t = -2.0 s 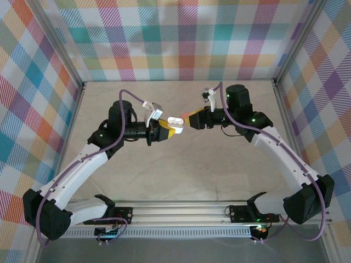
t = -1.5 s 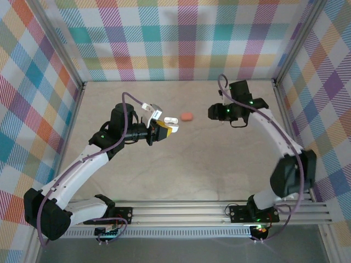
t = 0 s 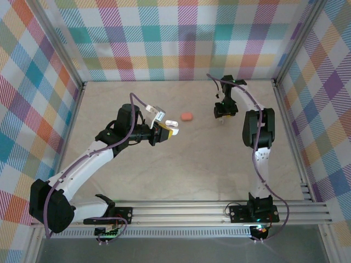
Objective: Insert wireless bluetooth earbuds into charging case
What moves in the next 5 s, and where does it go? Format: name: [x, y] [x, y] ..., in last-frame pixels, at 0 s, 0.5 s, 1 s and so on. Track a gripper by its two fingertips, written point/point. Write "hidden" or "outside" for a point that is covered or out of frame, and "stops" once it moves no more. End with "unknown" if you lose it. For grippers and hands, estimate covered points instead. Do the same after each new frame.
white charging case: [171, 128] [171, 128] [171, 128] [173, 128] [173, 120] [179, 126] stops
white earbud: [222, 121] [222, 121] [222, 122] hidden hidden [196, 113] [189, 119] [186, 124] [184, 125] [182, 125] [180, 126]
white earbud: [168, 127] [168, 127] [167, 127] [169, 127] [171, 119] [176, 126] stops
robot's left gripper: [169, 129]/[171, 131] [169, 130]/[170, 132] [169, 130]/[170, 131] [171, 129]/[172, 131] [172, 122]/[173, 123] [178, 128]/[179, 130] stops
robot's right gripper: [218, 117]/[225, 116] [217, 121]/[224, 120] [219, 120]/[223, 119] [217, 118]/[220, 117] [209, 109]/[212, 108] [197, 113]/[199, 111] [191, 119]/[192, 117] [188, 122]/[189, 120] [186, 124]/[187, 122] [185, 124]/[187, 121] [181, 127]/[185, 121]

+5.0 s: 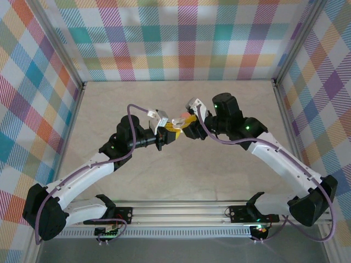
robot's right gripper: [181, 127]/[185, 121] [178, 122]/[182, 119] [178, 122]/[182, 120] [179, 120]/[183, 119] [179, 118]/[184, 117] [179, 118]/[184, 118] [180, 116]/[187, 116] [183, 116]/[189, 117] [180, 116]/[186, 117] stops

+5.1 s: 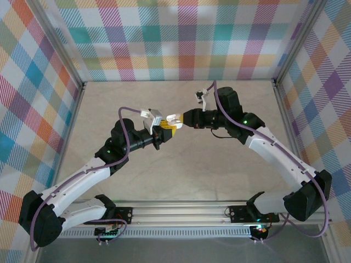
white charging case: [174, 122] [175, 124] [177, 128] [178, 131] [178, 131] [179, 132] [180, 135] [180, 135] [180, 135] [181, 140] [179, 136]
white earbud: [178, 121] [179, 122] [180, 125] [181, 130] [181, 130] hidden hidden hidden hidden hidden hidden
white earbud: [171, 122] [172, 124] [173, 128] [174, 131] [175, 131] hidden hidden hidden hidden hidden [175, 131]
robot's left gripper: [173, 124]/[175, 125] [174, 125]/[175, 127] [175, 129]/[176, 132] [176, 132]/[177, 135] [176, 133]/[178, 135] [177, 133]/[178, 135] [177, 135]/[179, 138] [178, 135]/[179, 137] [178, 134]/[179, 137] [180, 138]/[181, 141] [179, 135]/[180, 137]
robot's right gripper: [180, 118]/[182, 118] [181, 119]/[182, 118] [182, 121]/[183, 120] [183, 128]/[184, 127] [185, 126]/[186, 125] [184, 128]/[184, 127] [181, 132]/[181, 130] [183, 131]/[183, 129] [185, 131]/[185, 130] [187, 141]/[187, 133] [185, 147]/[186, 132]

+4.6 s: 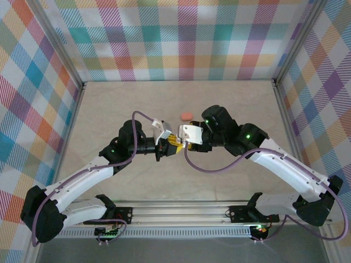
white charging case: [182, 142] [179, 134] [168, 135] [154, 138] [145, 142] [135, 146] [136, 146] [137, 146] [138, 146] [139, 146] [146, 146]
white earbud: hidden [175, 131] [164, 134] [151, 136] [142, 141] [133, 145] [133, 145] [134, 145] [135, 145] [137, 145] [144, 144]
robot's left gripper: [181, 140]/[181, 142] [178, 133]/[180, 136] [166, 127]/[168, 130] [152, 139]/[155, 140] [138, 144]/[141, 145] [134, 149]/[137, 149] [135, 148]/[137, 149] [135, 148]/[138, 149] [135, 148]/[138, 149] [138, 148]/[140, 149] [145, 147]/[147, 148]
robot's right gripper: [187, 142]/[187, 129] [185, 147]/[186, 132] [187, 129]/[192, 115] [176, 122]/[185, 116] [162, 127]/[170, 125] [152, 132]/[159, 129] [153, 135]/[160, 130] [150, 136]/[156, 130] [152, 136]/[156, 132] [167, 136]/[171, 134] [173, 134]/[179, 131]

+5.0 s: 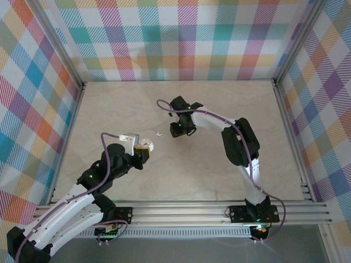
white charging case: [146, 146] [144, 146] [143, 146] [143, 146] [146, 146] [158, 142] [167, 138] [168, 137] [171, 138] stops
white earbud: [159, 134] hidden hidden hidden hidden hidden [213, 149] [213, 149] [213, 149] [213, 149] hidden
white earbud: [144, 144] [141, 145] [140, 145] [140, 145] [143, 145] [155, 141] [165, 136] [166, 135] [168, 136] stops
robot's left gripper: [145, 147]/[147, 148] [142, 148]/[144, 148] [141, 148]/[143, 149] [141, 148]/[143, 149] [142, 148]/[145, 149] [158, 143]/[160, 144] [166, 139]/[168, 140] [167, 139]/[169, 140] stops
robot's right gripper: [174, 134]/[179, 131] [151, 129]/[157, 124] [155, 134]/[160, 130] [157, 135]/[160, 132] [172, 132]/[175, 131] [208, 142]/[211, 143] [205, 145]/[214, 147] [216, 135]/[221, 136] [218, 147]/[220, 147] [217, 150]/[219, 150] [211, 153]/[212, 153]

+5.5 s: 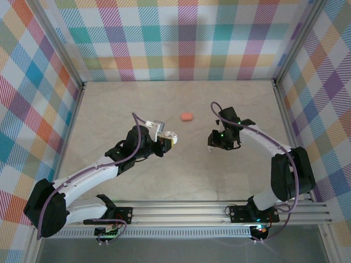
white charging case: [171, 138] [171, 138] [172, 138] [172, 137] [172, 138] [175, 137] [182, 136] [190, 135] [196, 132] [200, 129] [200, 129]
white earbud: [210, 148] [210, 148] [210, 148] [210, 149] [209, 149] hidden hidden hidden [202, 123] [197, 124] [196, 124]
white earbud: [168, 136] [169, 136] [169, 136] [169, 135] [169, 136] [173, 135] [180, 134] [187, 133] [191, 133] hidden hidden
robot's left gripper: [170, 139]/[172, 140] [170, 139]/[172, 140] [170, 139]/[173, 140] [171, 139]/[173, 139] [171, 139]/[173, 140] [173, 139]/[175, 139] [180, 139]/[182, 140] [188, 138]/[190, 140] [197, 132]/[198, 134] [201, 130]/[203, 132] [202, 128]/[203, 130]
robot's right gripper: [210, 143]/[215, 144] [207, 142]/[214, 143] [207, 145]/[214, 146] [207, 147]/[212, 147] [207, 147]/[211, 147] [208, 142]/[212, 142] [211, 130]/[214, 130] [211, 119]/[214, 119] [201, 118]/[204, 117] [198, 119]/[200, 118] [198, 119]/[201, 118]

